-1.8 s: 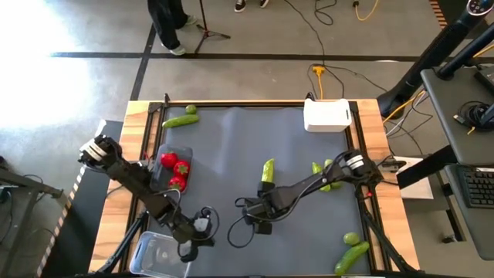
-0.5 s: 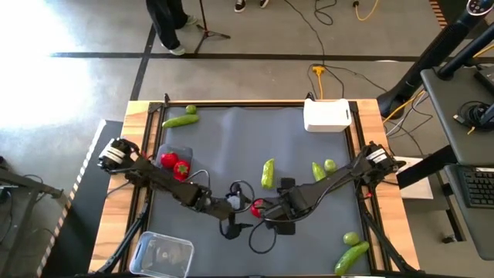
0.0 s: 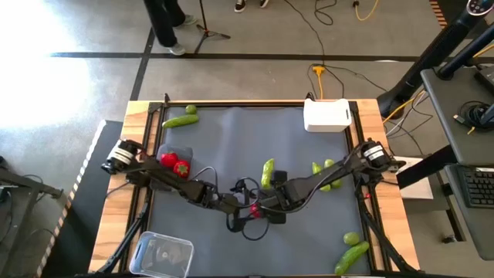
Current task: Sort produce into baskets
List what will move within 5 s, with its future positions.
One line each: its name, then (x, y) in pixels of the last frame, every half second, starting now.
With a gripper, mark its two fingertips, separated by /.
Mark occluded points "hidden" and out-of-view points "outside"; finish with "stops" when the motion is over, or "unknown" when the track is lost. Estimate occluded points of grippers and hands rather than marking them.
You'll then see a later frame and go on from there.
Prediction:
red pepper: (256, 210) (252, 213) hidden hidden hidden hidden hidden hidden (164, 174) stops
robot's left gripper: (256, 198)/(256, 218) (261, 203)/(261, 222) (253, 206)/(254, 219) (208, 178)/(211, 192) (162, 165)/(166, 178) (160, 164)/(161, 179) (163, 165)/(164, 183) (232, 165)/(239, 183) (254, 171)/(263, 185) (261, 167)/(273, 178) (263, 168)/(277, 176)
robot's right gripper: (269, 205)/(270, 187) (261, 206)/(263, 188) (267, 204)/(269, 186) (274, 208)/(278, 189) (264, 211)/(270, 193) (259, 213)/(267, 195) (261, 213)/(269, 196) (284, 204)/(296, 188) (289, 210)/(300, 192) (291, 199)/(300, 178) (292, 198)/(299, 176)

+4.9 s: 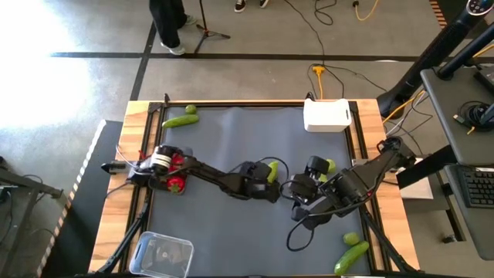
short light green cucumber: (270, 174) (240, 200) (210, 226) (181, 246) (165, 248) (166, 240) stops
short light green cucumber: (320, 177) (320, 177) (320, 177) (320, 177) (320, 177) (320, 177) (320, 177) (320, 177) (312, 175) (279, 178) (244, 192)
robot's left gripper: (265, 167)/(278, 176) (265, 176)/(273, 182) (234, 195)/(238, 204) (160, 255)/(157, 266) (163, 249)/(160, 259) (161, 234)/(160, 247) (166, 234)/(163, 251) (193, 214)/(195, 229) (192, 207)/(196, 223) (193, 209)/(196, 224) (195, 212)/(198, 226)
robot's right gripper: (292, 198)/(299, 176) (292, 198)/(299, 176) (292, 197)/(300, 177) (281, 204)/(291, 186) (276, 208)/(285, 189) (279, 209)/(288, 191) (303, 187)/(317, 175) (317, 187)/(329, 178) (308, 185)/(317, 180) (275, 185)/(280, 182) (248, 203)/(250, 197)

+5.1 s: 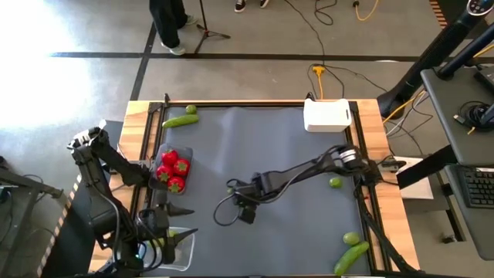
short light green cucumber: (238, 196) hidden (239, 198) (239, 198) (239, 198) (239, 198) (239, 198) (229, 206) (193, 233) (164, 252) (168, 253)
robot's left gripper: (195, 213)/(198, 228) (197, 212)/(201, 226) (217, 202)/(218, 215) (233, 214)/(232, 227) (237, 198)/(238, 217) (240, 185)/(240, 202) (239, 192)/(239, 207) (237, 202)/(237, 208) (187, 234)/(185, 242) (164, 246)/(163, 255) (163, 247)/(161, 258)
robot's right gripper: (245, 204)/(247, 198) (245, 206)/(247, 195) (258, 218)/(263, 201) (280, 221)/(290, 207) (281, 216)/(292, 203) (283, 220)/(294, 207) (283, 220)/(294, 207) (282, 217)/(293, 204) (269, 199)/(281, 186) (252, 195)/(262, 182) (255, 199)/(265, 186)

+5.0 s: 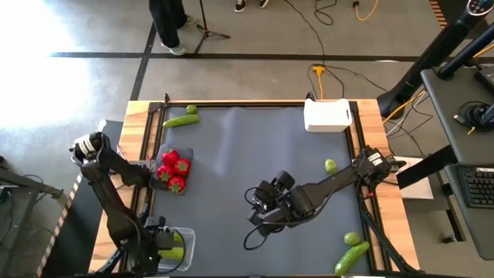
long green cucumber: (351, 257) (351, 257) (351, 257) hidden hidden hidden (272, 223) (260, 209) (253, 204) stops
green lime: (351, 239) (351, 239) (351, 239) (350, 238) (340, 225) (339, 221) (334, 221) (332, 224) (332, 224) hidden hidden
robot's left gripper: (163, 247)/(161, 258) (170, 231)/(169, 243) (194, 202)/(199, 214) (198, 204)/(202, 217) (198, 203)/(202, 216) (197, 204)/(200, 216) (197, 204)/(201, 217) (198, 207)/(202, 219) (205, 208)/(211, 220) (238, 194)/(237, 211) (249, 197)/(246, 213)
robot's right gripper: (255, 199)/(265, 186) (284, 222)/(293, 209) (328, 257)/(345, 255) (340, 269)/(356, 267) (326, 265)/(341, 263) (303, 254)/(310, 252) (270, 240)/(273, 234) (257, 216)/(261, 210) (259, 217)/(263, 206) (286, 223)/(293, 208) (291, 232)/(300, 219)

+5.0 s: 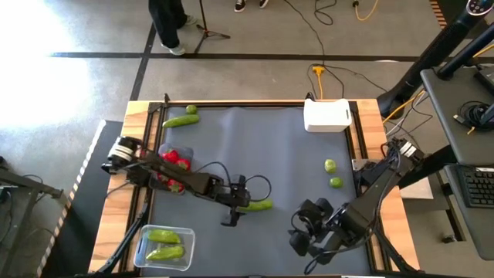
long green cucumber: (253, 205) (254, 205) (252, 207) (210, 223) (187, 235) (167, 246) stops
robot's left gripper: (249, 197)/(246, 213) (253, 199)/(253, 213) (253, 205)/(254, 212) (210, 218)/(209, 226) (171, 241)/(170, 250) (163, 245)/(161, 255) (159, 241)/(157, 255) (179, 173)/(180, 185) (175, 124)/(182, 136) (175, 115)/(183, 127) (177, 121)/(183, 131)
robot's right gripper: (291, 232)/(300, 219) (290, 231)/(299, 219) (286, 223)/(294, 213) (282, 213)/(290, 203) (277, 200)/(286, 192) (278, 202)/(287, 194) (277, 201)/(286, 193) (270, 198)/(278, 186) (269, 180)/(276, 167) (277, 153)/(284, 142) (280, 152)/(287, 141)

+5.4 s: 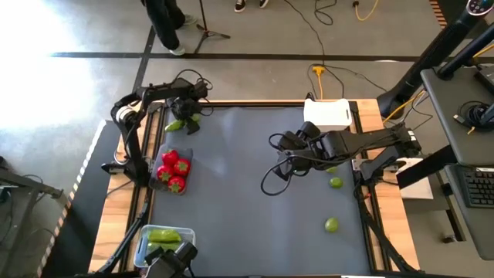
short light green cucumber: hidden (164, 261) (164, 261) (164, 261) (164, 259) (166, 250) stops
tapered green cucumber: (182, 123) (190, 137) (171, 212) (170, 242) (171, 240) (171, 229) stops
clear plastic basket: (164, 248) (164, 248) (164, 248) (164, 248) (165, 246) (165, 237) stops
robot's left gripper: (180, 123)/(183, 128) (191, 136)/(193, 142) (171, 207)/(171, 216) (165, 237)/(165, 247) (166, 233)/(166, 249) (173, 206)/(173, 224) (183, 204)/(183, 220) (188, 209)/(189, 226) (192, 200)/(195, 216) (192, 180)/(197, 195) (195, 152)/(202, 165)
robot's right gripper: (279, 152)/(287, 141) (275, 153)/(283, 143) (273, 156)/(281, 145) (278, 172)/(286, 163) (287, 200)/(295, 190) (320, 223)/(327, 212) (325, 236)/(334, 220) (327, 235)/(335, 221) (319, 220)/(325, 208) (309, 139)/(318, 132) (310, 107)/(321, 107)

